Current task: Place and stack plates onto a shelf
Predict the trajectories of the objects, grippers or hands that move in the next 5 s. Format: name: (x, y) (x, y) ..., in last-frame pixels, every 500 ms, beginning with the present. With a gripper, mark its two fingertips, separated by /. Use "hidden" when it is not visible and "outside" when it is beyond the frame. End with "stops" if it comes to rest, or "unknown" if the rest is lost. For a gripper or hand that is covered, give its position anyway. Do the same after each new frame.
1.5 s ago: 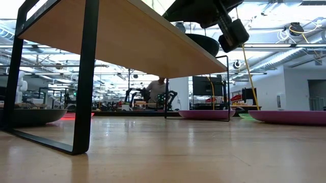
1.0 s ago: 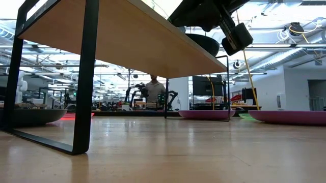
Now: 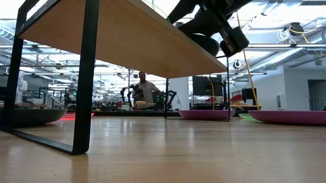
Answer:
robot's left gripper: (111, 21)/(114, 14) (111, 21)/(114, 14) (111, 21)/(113, 15) (112, 26)/(116, 21) (114, 30)/(117, 25) (103, 37)/(107, 33) stops
robot's right gripper: (164, 27)/(168, 33) (165, 19)/(169, 26) (181, 12)/(185, 19) (217, 2)/(221, 8) (234, 19)/(238, 23) (246, 39)/(251, 42) (275, 64)/(281, 66) (293, 68)/(298, 71) (289, 70)/(288, 77) (296, 80)/(286, 86) (303, 100)/(294, 105)

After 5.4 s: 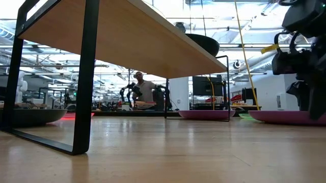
purple plate: (295, 117) (292, 117) (289, 116) (285, 115) (285, 115) (287, 117) (285, 111) (284, 105) (279, 82) (275, 50) (258, 25)
robot's right gripper: (312, 116)/(303, 119) (310, 120)/(307, 121) (303, 118)/(303, 118) (300, 110)/(300, 110) (299, 111)/(299, 111) (301, 111)/(299, 111) (308, 120)/(299, 119) (291, 109)/(290, 109) (280, 66)/(280, 66) (272, 33)/(272, 33) (253, 8)/(253, 8)

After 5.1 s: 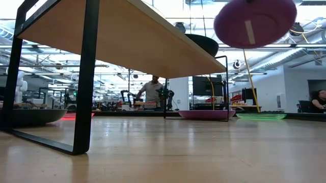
purple plate: (255, 20) (212, 2) (182, 11) (179, 23) (181, 28) (182, 28) (182, 28) (182, 28) (183, 28) (183, 31) (184, 41)
robot's right gripper: (249, 3)/(249, 3) outside outside (178, 11)/(178, 11) (181, 17)/(181, 17) (183, 18)/(183, 18) stops

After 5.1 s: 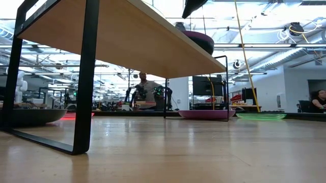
robot's left gripper: (104, 34)/(107, 29) (103, 32)/(106, 27) (103, 32)/(106, 27) (103, 32)/(106, 27) (103, 32)/(107, 28) (103, 32)/(107, 28) (102, 34)/(105, 29) (74, 40)/(77, 35) (57, 68)/(59, 66) (29, 95)/(32, 93) (31, 100)/(34, 98)
robot's right gripper: (186, 17)/(184, 20) (176, 30)/(176, 30) (179, 57)/(179, 57) (187, 44)/(187, 44) (192, 59)/(192, 59) (189, 44)/(189, 44) (200, 11)/(200, 11) outside outside outside outside

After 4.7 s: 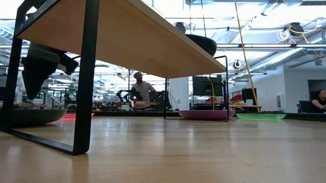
translucent pink plate: (71, 116) (71, 116) (71, 116) (71, 116) (71, 116) (71, 116) (71, 116) (70, 115) (70, 112) (80, 93) hidden
robot's left gripper: (31, 100)/(33, 98) (34, 100)/(37, 99) (69, 101)/(75, 100) (71, 110)/(74, 113) (73, 113)/(77, 117) (74, 110)/(78, 115) (72, 114)/(75, 118) (71, 120)/(72, 121) (72, 118)/(72, 118) (84, 93)/(84, 93) (96, 49)/(96, 49)

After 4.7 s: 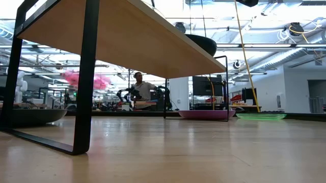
translucent pink plate: (87, 80) hidden hidden hidden (140, 0) (142, 1) (139, 4) (135, 8) hidden hidden hidden
robot's left gripper: (90, 77)/(90, 77) (102, 29)/(102, 29) outside outside outside outside outside outside outside outside outside

